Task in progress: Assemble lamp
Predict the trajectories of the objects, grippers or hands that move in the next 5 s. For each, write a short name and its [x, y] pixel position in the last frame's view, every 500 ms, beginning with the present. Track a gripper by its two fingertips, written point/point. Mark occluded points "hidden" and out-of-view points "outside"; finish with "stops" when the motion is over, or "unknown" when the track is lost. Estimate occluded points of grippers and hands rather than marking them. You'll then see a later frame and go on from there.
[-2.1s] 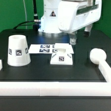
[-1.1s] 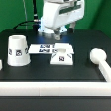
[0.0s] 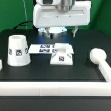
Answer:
white square lamp base: [62, 55] [62, 55] [62, 55] [61, 55] [61, 55] [61, 55] [68, 60] [82, 67] [89, 71] [94, 74] [94, 74]
gripper: [52, 38]/[70, 37] [51, 39]/[70, 39] [51, 45]/[70, 45] [52, 48]/[70, 48] [54, 48]/[68, 48] [54, 48]/[68, 48] [60, 52]/[75, 52] [72, 58]/[88, 58] [81, 63]/[99, 62] [86, 67]/[104, 66] [85, 67]/[104, 66]

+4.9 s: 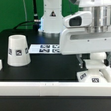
gripper: [86, 67]/[104, 66] [83, 67]/[107, 66] [81, 53]/[102, 52] [86, 52]/[107, 51] [86, 52]/[107, 51] [87, 52]/[107, 50] [88, 51]/[108, 50] [86, 53]/[105, 53] [88, 58]/[107, 58] [87, 58]/[105, 58] [89, 58]/[104, 58]

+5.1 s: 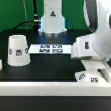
white square lamp base: [92, 74] [92, 74] [92, 74] [92, 74] [92, 74] [92, 74] [92, 74] [92, 74] [92, 74] [91, 74] [90, 73]
white lamp bulb: hidden hidden [89, 44] [87, 39] [83, 35] [83, 35] [90, 26] [94, 28] [95, 33] [96, 37] [95, 40]
gripper: [89, 58]/[104, 58] [83, 52]/[99, 47] [81, 47]/[97, 43] [78, 44]/[95, 39] [76, 34]/[94, 30] [73, 31]/[92, 29] [79, 22]/[99, 20] [86, 24]/[106, 22] [86, 27]/[106, 25] [87, 35]/[106, 33] [86, 38]/[106, 36]

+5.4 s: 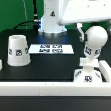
white square lamp base: [88, 73] [87, 73] [86, 73] [86, 73] [86, 73] [86, 73] [86, 73] [86, 73] [86, 73] [86, 73] [89, 73]
white lamp bulb: [95, 43] [92, 43] [90, 45] [90, 47] [90, 47] [90, 47] [90, 47] [90, 47] [90, 47] [90, 47] [92, 47]
gripper: [86, 40]/[106, 38] [87, 40]/[106, 38] [82, 40]/[101, 39] [81, 42]/[101, 42] [79, 42]/[102, 41] [77, 33]/[100, 32] [80, 37]/[102, 35] [81, 42]/[102, 38] [80, 45]/[101, 41] [81, 45]/[99, 42] [82, 45]/[102, 42]

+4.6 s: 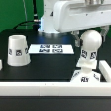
white square lamp base: [86, 73] [90, 74] [94, 74] [95, 75] stops
white lamp bulb: [90, 47] [92, 47] [95, 47] [97, 48] stops
gripper: [81, 45]/[99, 42] [82, 45]/[102, 43] [85, 44]/[106, 44] [93, 43]/[109, 45] [87, 42]/[109, 44] [84, 45]/[110, 44] [85, 45]/[109, 42] [89, 44]/[109, 40] [94, 45]/[104, 40] [101, 46]/[101, 41] [105, 47]/[95, 41]

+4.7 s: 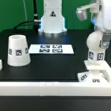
gripper: [103, 46]/[99, 41] [105, 48]/[93, 42] [103, 47]/[94, 42] [99, 47]/[97, 42] [95, 47]/[101, 43] [92, 46]/[105, 43] [89, 45]/[108, 44] [85, 45]/[106, 45] [87, 44]/[106, 47] [91, 44]/[104, 48] [95, 44]/[104, 48]

